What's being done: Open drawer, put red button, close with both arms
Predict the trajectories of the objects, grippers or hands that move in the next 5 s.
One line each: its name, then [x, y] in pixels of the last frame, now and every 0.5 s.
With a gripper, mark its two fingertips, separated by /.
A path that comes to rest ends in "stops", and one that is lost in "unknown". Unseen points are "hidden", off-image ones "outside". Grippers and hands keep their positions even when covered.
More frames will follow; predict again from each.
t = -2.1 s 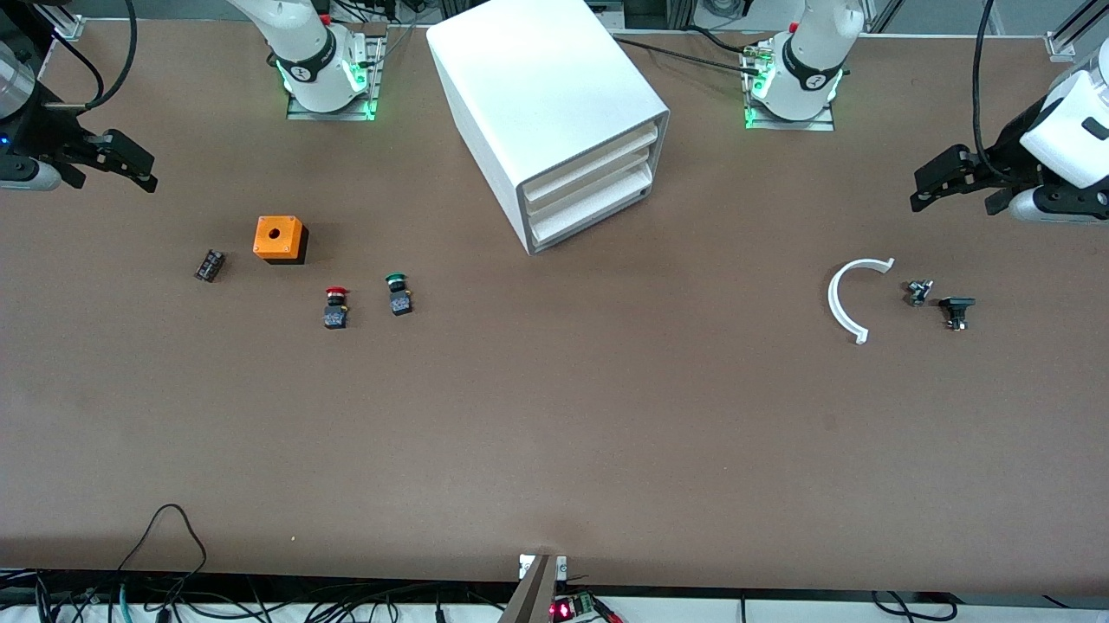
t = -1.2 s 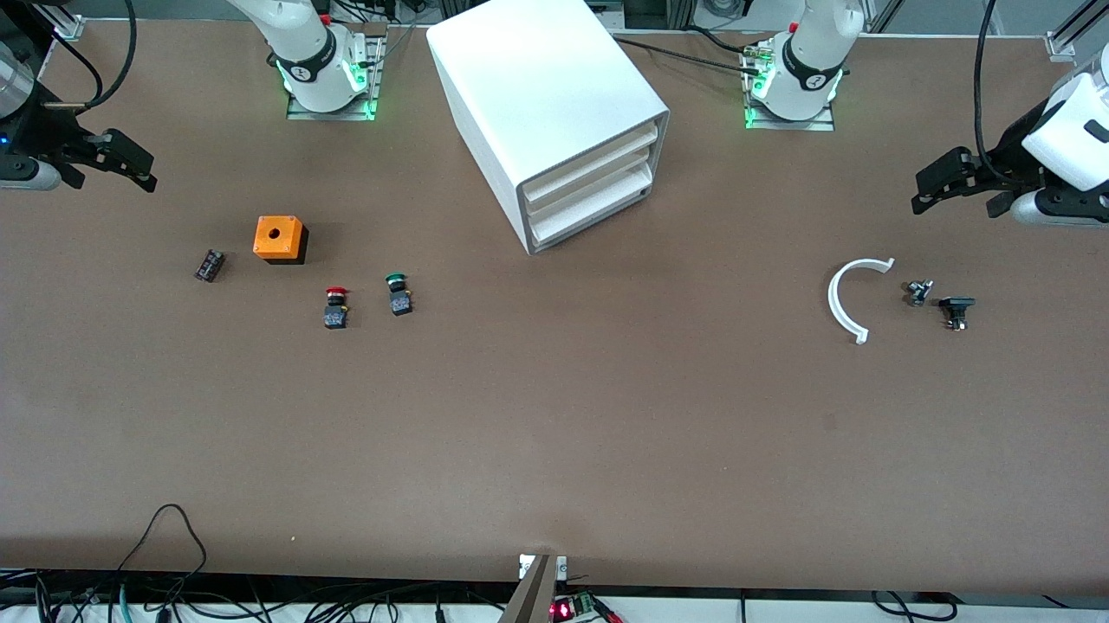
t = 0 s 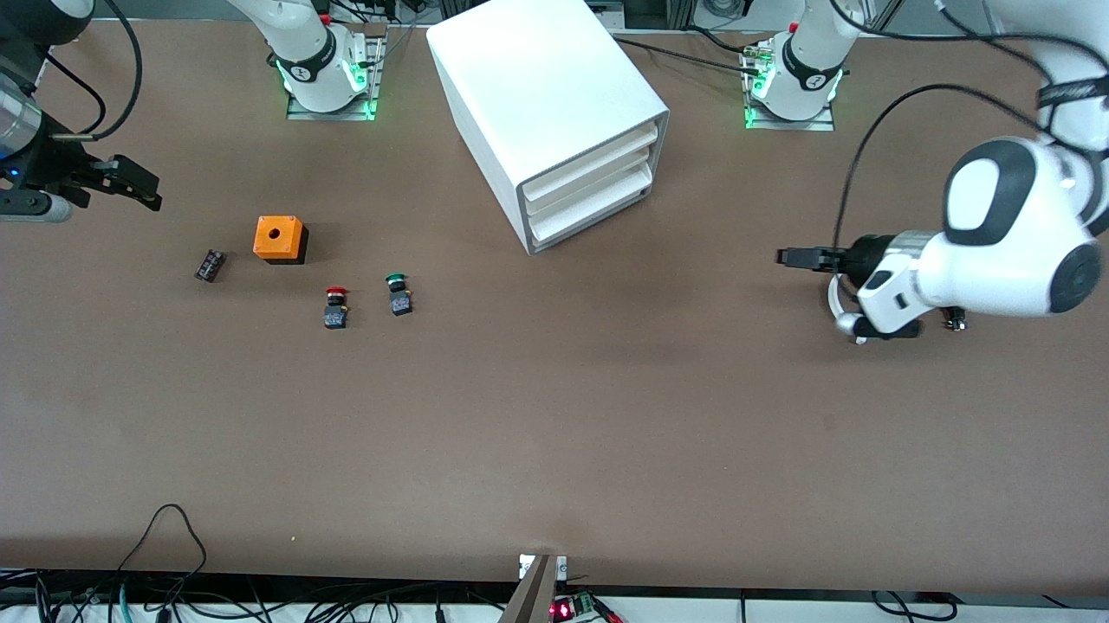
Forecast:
white drawer: [560, 114] [560, 114] [560, 114] [560, 114] [570, 132] [594, 176] [614, 213] stops
robot's left gripper: [780, 256]/[824, 259] [683, 225]/[708, 231] [623, 196]/[644, 204] [601, 176]/[622, 184] [597, 174]/[608, 177] [616, 198]/[623, 200] [658, 260]/[664, 262] [676, 288]/[693, 291] [771, 316]/[787, 318] [890, 277]/[926, 292] [933, 219]/[995, 220]
robot's right gripper: [89, 201]/[155, 205] [125, 222]/[186, 223] [211, 267]/[266, 262] [253, 299]/[304, 293] [279, 310]/[327, 304] [293, 316]/[339, 310] [306, 316]/[350, 310] [316, 317]/[348, 312] [327, 319]/[346, 315] [324, 335]/[345, 330] [425, 305]/[447, 291]

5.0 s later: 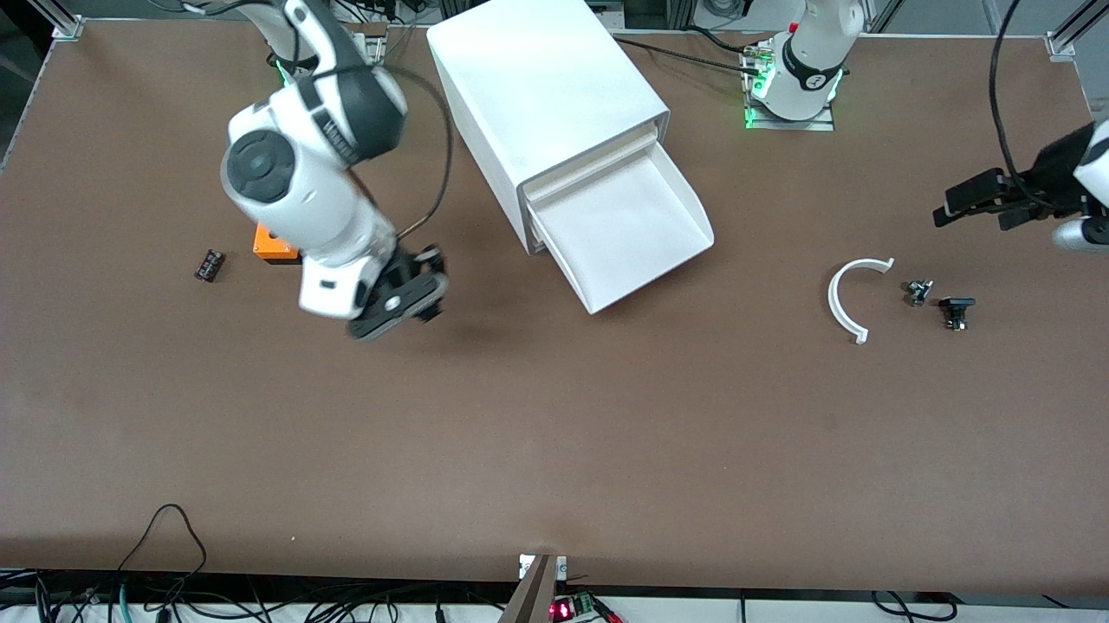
robot's left gripper: [936, 221]/[997, 223] [923, 223]/[990, 214] [943, 235]/[1009, 224] [960, 240]/[1024, 221] [969, 233]/[1036, 214] [968, 229]/[1039, 218] [967, 231]/[1037, 219] [966, 231]/[1037, 220] [958, 242]/[1027, 231] [858, 320]/[910, 306] [714, 342]/[754, 323]
robot's right gripper: [415, 311]/[436, 297] [524, 268]/[538, 246] [594, 238]/[596, 216] [615, 216]/[611, 196] [613, 227]/[606, 208] [617, 231]/[610, 213] [625, 238]/[612, 194] [541, 238]/[553, 186] [344, 319]/[409, 297] [221, 292]/[286, 311] [94, 252]/[162, 271]

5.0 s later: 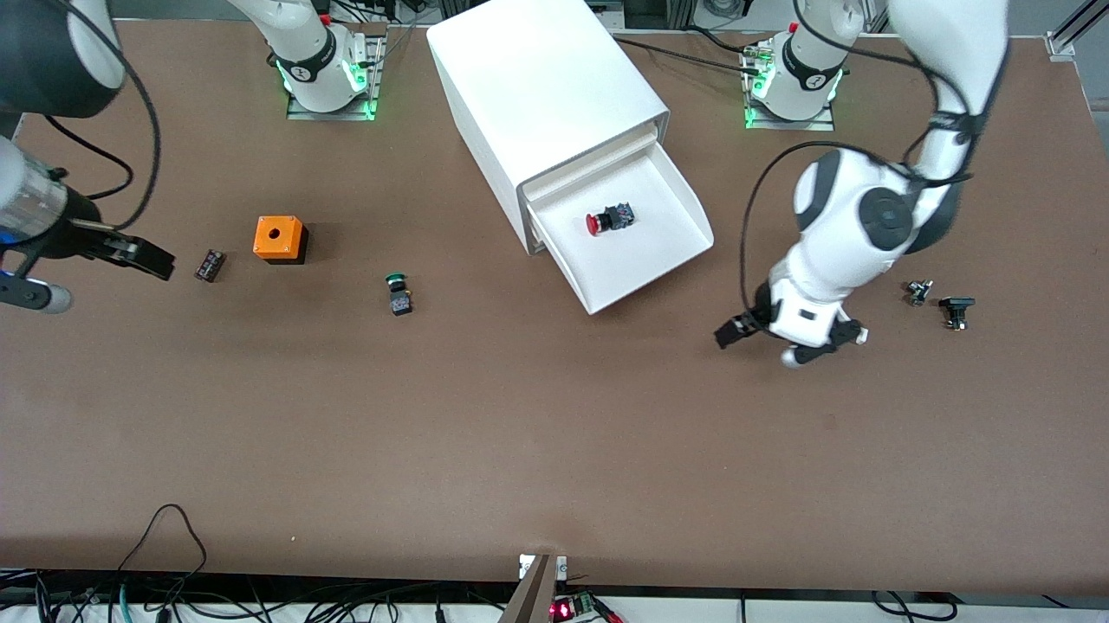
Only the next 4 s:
white drawer: [619, 220] [618, 218] [589, 176] [561, 116] stops
red push button: [610, 220] [609, 219] [586, 184] hidden hidden hidden hidden hidden hidden
robot's left gripper: [721, 343]/[762, 324] [657, 317]/[696, 299] [610, 257]/[653, 247] [594, 215]/[639, 210] [594, 203]/[639, 198] [663, 265]/[707, 249] [798, 256]/[854, 249] [898, 202]/[966, 206] [908, 185]/[977, 190]
robot's right gripper: [100, 253]/[167, 272] [87, 241]/[154, 253] [82, 229]/[149, 237] [85, 215]/[150, 224] stops

